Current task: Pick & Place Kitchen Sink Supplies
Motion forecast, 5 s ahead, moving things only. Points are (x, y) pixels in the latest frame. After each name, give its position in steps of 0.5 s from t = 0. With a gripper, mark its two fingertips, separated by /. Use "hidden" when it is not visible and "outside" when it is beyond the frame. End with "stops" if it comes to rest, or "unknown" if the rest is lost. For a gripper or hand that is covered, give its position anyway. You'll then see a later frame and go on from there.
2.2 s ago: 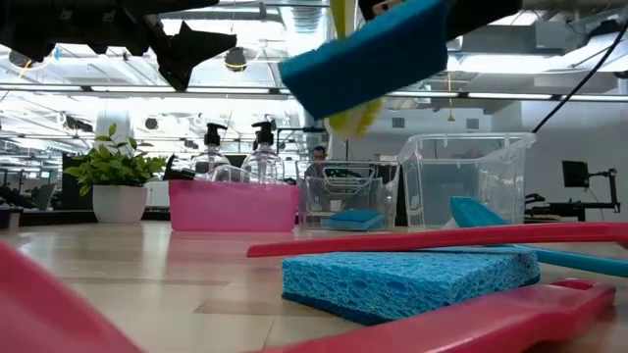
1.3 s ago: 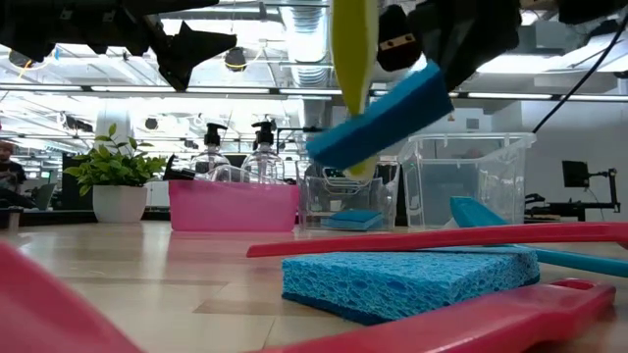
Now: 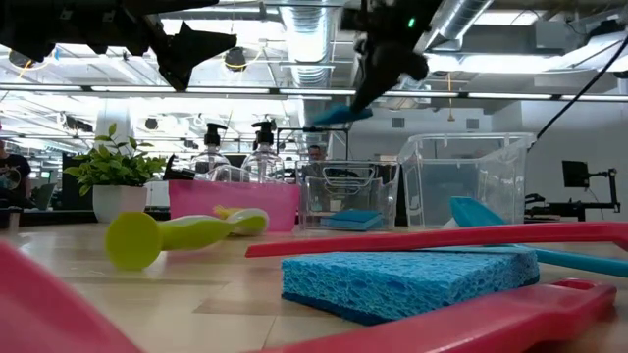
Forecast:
blue sponge: (341, 116) (346, 154) (357, 209) (357, 209) (357, 209) (357, 209) (357, 209) (357, 209) hidden (357, 209) (357, 209)
blue sponge: (410, 281) (410, 281) (410, 281) (410, 281) (410, 281) (412, 283) (411, 284) (384, 256) (378, 227) (370, 184) (359, 168)
red dish brush with white bristles: (476, 237) (476, 237) (476, 237) (476, 237) (476, 237) (474, 237) (472, 237) (470, 238) (459, 220) (456, 201) (455, 199)
red-handled brush: (294, 329) (294, 329) (294, 329) (294, 329) (294, 329) (294, 329) (294, 329) (285, 329) (253, 327) (241, 327) (239, 327)
right gripper: (351, 105)/(354, 114) (349, 137)/(355, 143) (352, 157)/(360, 160) (369, 153)/(390, 152) (387, 195)/(422, 195) (395, 237)/(434, 236) (398, 249)/(440, 248) (390, 245)/(406, 243) (386, 205)/(394, 202) (383, 151)/(390, 154) (374, 134)/(380, 139)

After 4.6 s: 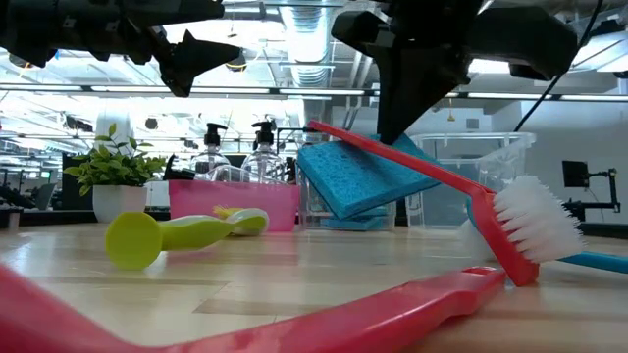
blue sponge: (368, 175) (356, 167) (353, 144) (351, 121) (343, 139) (336, 190) (333, 210) stops
red dish brush with white bristles: (455, 197) (455, 199) (446, 214) (436, 229) (432, 236) stops
left gripper: (240, 51)/(224, 11) (240, 51)/(224, 11) (240, 51)/(224, 11) (240, 51)/(224, 11) (240, 51)/(224, 11) (240, 51)/(224, 11) (240, 52)/(224, 11) (241, 47)/(225, 9) (241, 18)/(222, 0) (232, 0)/(212, 0) (224, 0)/(204, 0)
right gripper: (383, 140)/(390, 144) (372, 132)/(378, 137) (366, 120)/(375, 125) (360, 107)/(372, 113) (354, 103)/(367, 107) (359, 95)/(367, 98) (396, 97)/(403, 100) (464, 113)/(475, 118) (524, 143)/(545, 153) outside (568, 249)/(585, 262)

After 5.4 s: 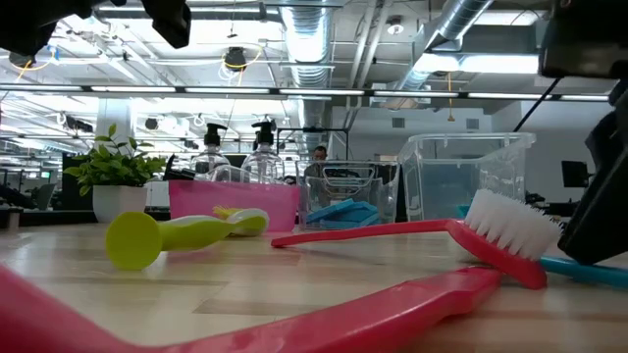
red dish brush with white bristles: (432, 236) (432, 236) (406, 234) (392, 233) stops
red-handled brush: (237, 327) (237, 327) (223, 319) (216, 316) stops
blue dish brush: (551, 257) (550, 253) (561, 242) (552, 154) (510, 27) (457, 51) (447, 106) (464, 185) (473, 220) stops
left gripper: (224, 0)/(204, 0) (225, 0)/(206, 0) (226, 0)/(206, 0) (225, 0)/(205, 0) outside outside (257, 0)/(237, 0) (259, 0)/(239, 0) (261, 11)/(243, 0) (279, 66)/(267, 46) (320, 139)/(309, 125)
right gripper: (561, 247)/(584, 264) (550, 219)/(570, 229) (557, 244)/(574, 258) (535, 167)/(547, 180) outside (424, 57)/(430, 64) (423, 104)/(429, 112) (424, 96)/(431, 109) (433, 53)/(440, 63) (454, 53)/(460, 61) (473, 75)/(481, 85)

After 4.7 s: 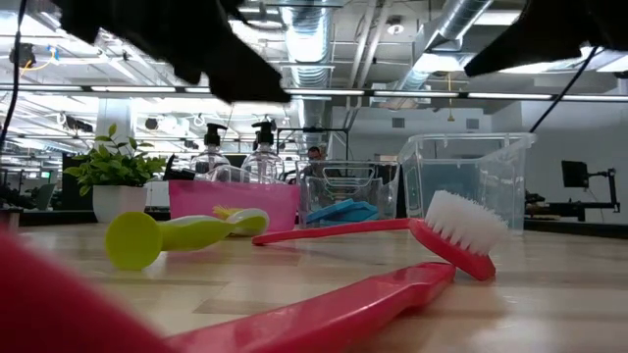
red dish brush with white bristles: (392, 233) (392, 233) (392, 217) (391, 200) (385, 150) (369, 64) (355, 25) hidden hidden hidden hidden
left gripper: (290, 98)/(281, 76) (339, 166)/(328, 157) (339, 185)/(334, 175) (339, 203)/(340, 193) (343, 173)/(349, 162) (342, 86)/(350, 74) (331, 51)/(341, 36) outside outside outside outside
right gripper: (464, 68)/(470, 76) (479, 79)/(488, 91) (478, 78)/(487, 90) (477, 76)/(486, 89) (473, 54)/(481, 66) (448, 34)/(455, 42) (419, 52)/(426, 59) outside outside outside outside

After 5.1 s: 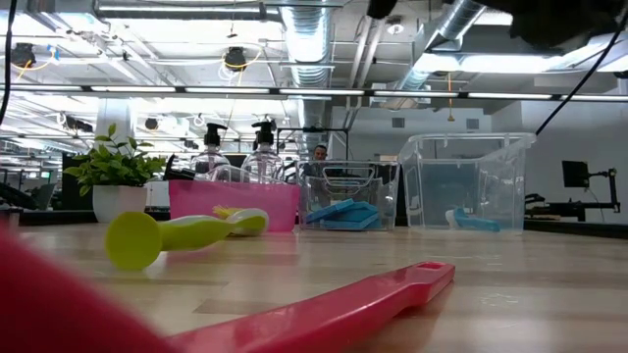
red dish brush with white bristles: hidden hidden hidden hidden (324, 12) (410, 51) (429, 110) (444, 170) (458, 210) (461, 219) (461, 219)
right gripper: outside outside outside outside (329, 0)/(341, 0) (404, 37)/(417, 39) (414, 78)/(427, 80) (420, 120)/(433, 121) (426, 98)/(441, 104) (424, 72)/(437, 81) (419, 51)/(428, 65)

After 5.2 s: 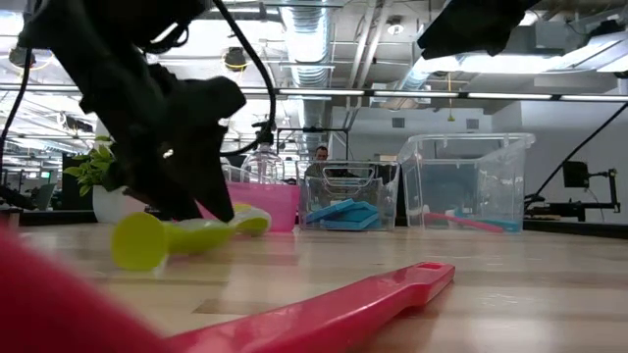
lime green dish brush: (191, 236) (206, 234) (221, 232) (253, 195) (269, 55) (275, 25) (280, 24) (285, 41) (294, 43) (347, 47) (410, 53)
left gripper: (196, 226)/(230, 221) (220, 226)/(244, 226) (244, 226)/(259, 231) (291, 178)/(306, 174) (295, 34)/(309, 32) (306, 0)/(320, 0) (310, 0)/(324, 0) (304, 0)/(322, 0) (294, 0)/(307, 0) (266, 12)/(274, 2) (234, 27)/(235, 4)
right gripper: (417, 42)/(424, 58) (409, 50)/(417, 65) (401, 58)/(410, 73) (400, 53)/(408, 70) outside (339, 0)/(348, 0) (332, 0)/(341, 0) (324, 0)/(336, 0) (324, 0)/(336, 0) (364, 0)/(376, 2) (415, 0)/(426, 4)

